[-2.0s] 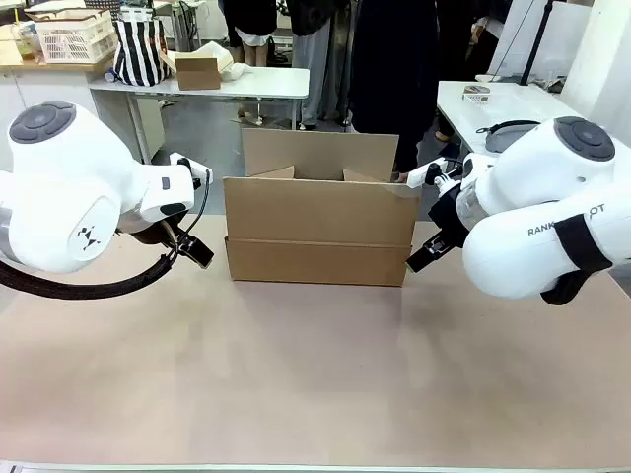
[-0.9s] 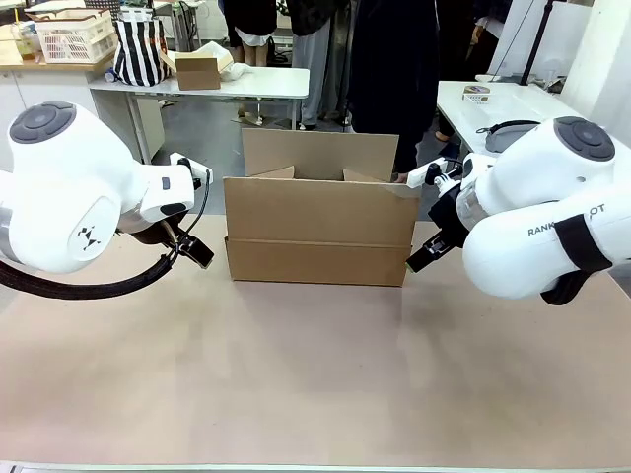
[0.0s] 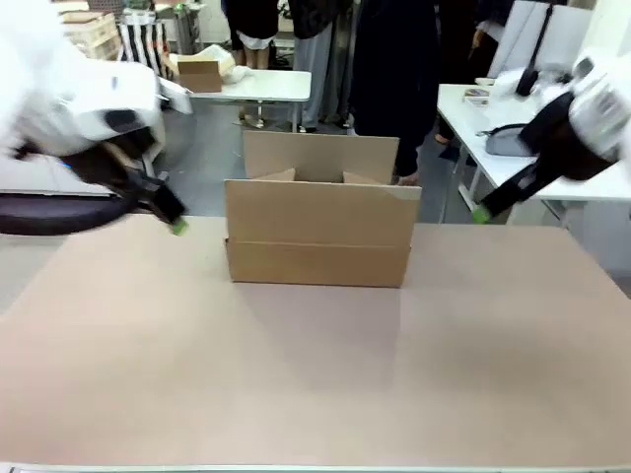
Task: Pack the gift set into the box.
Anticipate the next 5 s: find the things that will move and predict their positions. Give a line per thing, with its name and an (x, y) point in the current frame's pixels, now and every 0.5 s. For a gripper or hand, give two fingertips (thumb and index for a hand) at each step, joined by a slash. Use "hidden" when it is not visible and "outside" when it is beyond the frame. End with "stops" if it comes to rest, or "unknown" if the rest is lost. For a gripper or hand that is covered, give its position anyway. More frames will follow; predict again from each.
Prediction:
gray zippered pouch: (519, 138) (519, 138) (519, 138) (519, 138) (519, 138) (519, 138) (532, 104) (530, 88) (518, 100) (513, 111) (513, 111)
hand on the left: (415, 185)/(406, 191) (415, 185)/(406, 191) (415, 181)/(406, 188) (449, 166)/(447, 170) (482, 151)/(487, 151) (516, 136)/(527, 133) (533, 93)/(537, 101) (534, 78)/(538, 83) (525, 93)/(530, 94) (519, 104)/(526, 105) (551, 107)/(560, 108)
robot's left gripper: (180, 228)/(140, 203) (155, 197)/(109, 165) (89, 121)/(93, 122) outside/(27, 69) outside/(24, 70) outside/(42, 77) (213, 48)/(190, 83) (270, 99)/(230, 104) (258, 81)/(218, 92) (278, 114)/(231, 121) (306, 157)/(260, 158)
robot's right gripper: (514, 194)/(475, 215) (602, 154)/(553, 182) (606, 182)/(593, 159) outside outside stops

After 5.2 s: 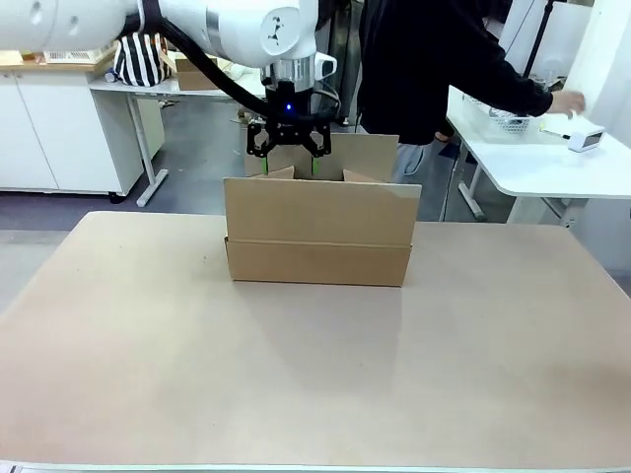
small white product box: (586, 139) (584, 138) (572, 114) (534, 80) (500, 91) (497, 108) stops
white marker with black cap: (558, 133) (558, 133) (558, 133) (558, 133) (558, 133) (558, 133) (558, 133) (560, 132) (572, 97) (550, 62) hidden
hand on the left: (572, 109)/(584, 109) (573, 136)/(590, 134) (556, 115)/(568, 119) (525, 79)/(529, 93) (507, 90)/(509, 99) (503, 106)/(509, 108) (534, 117)/(545, 116) (549, 128)/(562, 130) (563, 95)/(570, 100) (542, 58)/(546, 65) (524, 81)/(529, 87)
robot's left gripper: (313, 172)/(268, 172) (303, 189)/(260, 184) (298, 199)/(256, 189) (296, 208)/(256, 196) (293, 211)/(253, 198) (282, 210)/(243, 195) (283, 196)/(242, 180) (263, 185)/(221, 168) (244, 174)/(199, 159) (240, 180)/(194, 173) (228, 177)/(181, 180)

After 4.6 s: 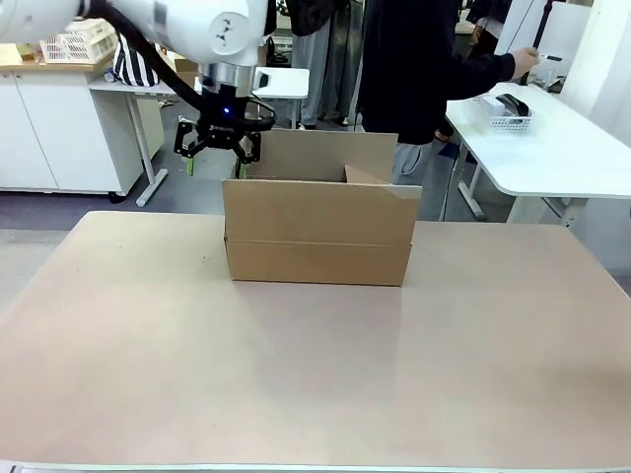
hand on the left: (535, 51)/(539, 59) (521, 88)/(526, 94) (511, 112)/(518, 115) (499, 116)/(503, 120) (470, 117)/(465, 128) outside outside (400, 178)/(394, 184) (395, 178)/(390, 184) (396, 177)/(391, 184) (401, 177)/(394, 184)
hand on the right: outside outside outside outside (500, 49)/(504, 56) (527, 84)/(533, 93) (544, 99)/(551, 104) outside outside outside outside
robot's left gripper: (238, 179)/(192, 174) (225, 180)/(178, 184) (216, 191)/(172, 202) (216, 193)/(177, 210) stops
robot's right gripper: outside outside outside outside (609, 159)/outside (393, 125)/(375, 85) (405, 130)/(382, 93) (397, 135)/(350, 127) (403, 153)/(357, 151) (372, 167)/(328, 171) (362, 180)/(320, 186)

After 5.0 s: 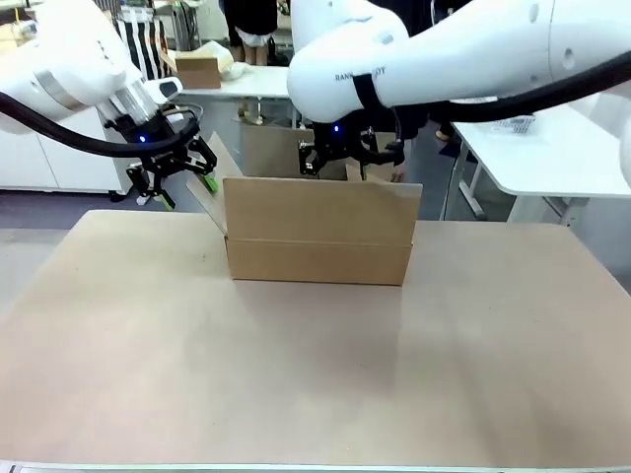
brown cardboard box: (317, 210) (317, 210) (317, 210) (317, 210) (323, 210) (331, 210) (332, 210) stops
white plastic basket: (499, 113) hidden hidden hidden hidden hidden (473, 108) (440, 113) (392, 120) (368, 129) (352, 119)
gray zippered pouch: hidden hidden hidden hidden hidden hidden hidden hidden (404, 120) (375, 132) (358, 121)
small white product box: hidden hidden hidden hidden hidden hidden hidden hidden (401, 112) (386, 123) hidden
hand on the left: (401, 177)/(394, 184) outside outside outside outside outside outside outside (355, 111)/(355, 119) (322, 116)/(316, 125) (301, 105)/(294, 114)
hand on the right: outside outside outside outside outside outside outside outside (423, 97)/(430, 105) (414, 116)/(421, 123) (403, 105)/(410, 113)
robot's right gripper: (362, 180)/(320, 186) (373, 185)/(333, 193) (382, 191)/(343, 201) (385, 195)/(347, 206) (400, 190)/(361, 201) (420, 184)/(380, 194) (437, 180)/(394, 187) (463, 189)/(417, 193) (474, 198)/(429, 196) (478, 210)/(438, 200) (476, 230)/(444, 213)

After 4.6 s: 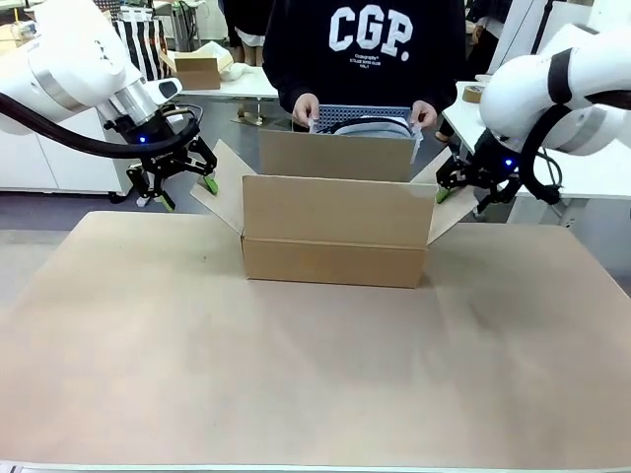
white plastic basket: (364, 131) (349, 116) (335, 100) (327, 83) (327, 103) (329, 163) (331, 189) hidden hidden hidden hidden
gray zippered pouch: (369, 135) (355, 118) (342, 101) (335, 78) (335, 98) hidden hidden hidden hidden hidden hidden
hand on the left: (315, 117)/(309, 126) (297, 101)/(290, 111) (279, 85)/(271, 95) (263, 63)/(254, 74) (257, 78)/(247, 90) (263, 142)/(253, 153) (270, 177)/(259, 187) (272, 187)/(261, 196) (273, 192)/(262, 201) outside outside
hand on the right: (412, 120)/(419, 127) (401, 102)/(408, 110) (389, 83)/(396, 92) (392, 59)/(399, 70) (403, 77)/(412, 89) (400, 145)/(411, 155) (398, 181)/(410, 190) (393, 190)/(406, 199) (390, 195)/(403, 204) outside outside
robot's right gripper: (477, 213)/(439, 200) (476, 230)/(444, 213) stops

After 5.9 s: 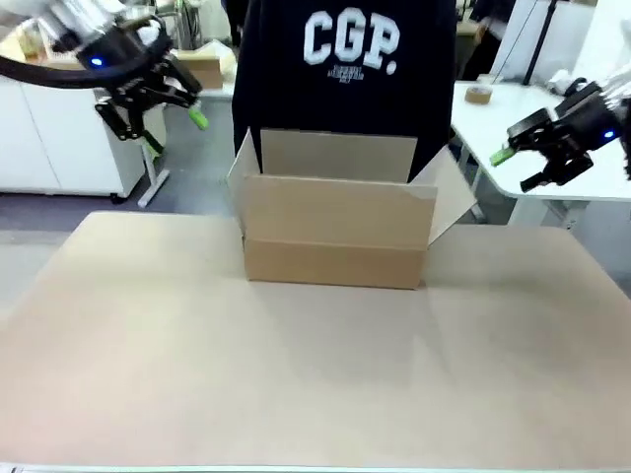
brown cardboard box: (338, 210) (338, 210) (337, 210) (335, 210) (334, 209) (336, 208) (336, 208) (336, 208) (336, 207) (335, 216) (334, 223)
hand on the left: outside outside (322, 136)/(328, 148) (318, 173)/(321, 189) (306, 199)/(305, 217) (285, 174)/(284, 188) (298, 176)/(291, 185) (262, 189)/(266, 204) (251, 208)/(258, 227) (275, 211)/(274, 241) (294, 211)/(286, 247)
hand on the right: outside outside (420, 143)/(442, 161) (389, 135)/(417, 157) (380, 150)/(402, 170) (373, 169)/(388, 180) (379, 178)/(387, 188) (397, 182)/(405, 189) (399, 181)/(408, 190) (401, 177)/(404, 196) (402, 173)/(401, 201)
robot's left gripper: (199, 125)/(158, 149) (127, 81)/(130, 135) (118, 88)/(126, 143) stops
robot's right gripper: (524, 185)/(496, 158) (614, 182)/outside (609, 198)/(629, 138) stops

